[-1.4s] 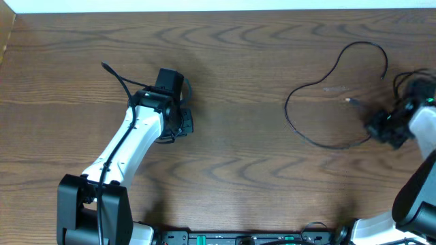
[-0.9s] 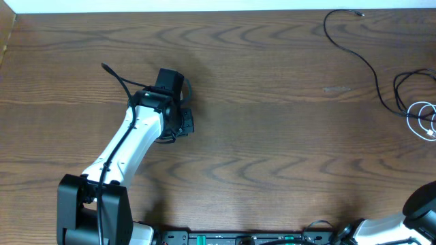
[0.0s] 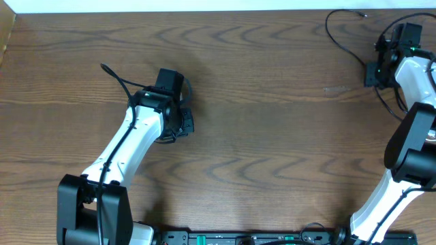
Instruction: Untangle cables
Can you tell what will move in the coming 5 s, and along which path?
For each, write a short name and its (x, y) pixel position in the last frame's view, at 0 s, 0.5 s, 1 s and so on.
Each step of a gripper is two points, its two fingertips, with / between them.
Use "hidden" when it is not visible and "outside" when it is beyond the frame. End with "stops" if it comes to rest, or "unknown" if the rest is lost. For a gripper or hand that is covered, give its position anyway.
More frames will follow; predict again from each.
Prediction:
black cable: (374, 73) (379, 73) (381, 73) hidden hidden (407, 112) stops
robot's left gripper: (181, 130)/(184, 129) (181, 131)/(184, 130) (181, 131)/(184, 131) (181, 131)/(184, 131) (181, 123)/(188, 122) (152, 143)/(177, 140) (155, 155)/(181, 152) (143, 152)/(178, 150) stops
robot's right gripper: (369, 79)/(387, 80) (375, 90)/(384, 92) outside outside (369, 69)/(394, 78) (287, 102)/(318, 99) (299, 122)/(332, 119) (309, 140)/(345, 136) (315, 145)/(353, 139) (327, 129)/(369, 122) (324, 138)/(363, 135)

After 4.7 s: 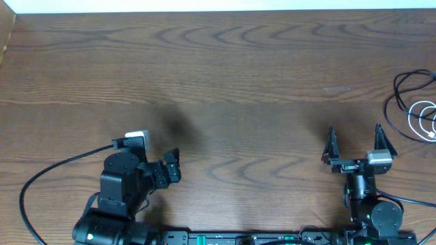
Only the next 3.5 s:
robot's left gripper: (143, 152)/(178, 150) (143, 152)/(178, 150) (143, 152)/(178, 150) (140, 159)/(175, 158) (128, 133)/(163, 134) (130, 136)/(166, 140) stops
robot's right gripper: (332, 128)/(374, 125) (324, 138)/(362, 135) stops

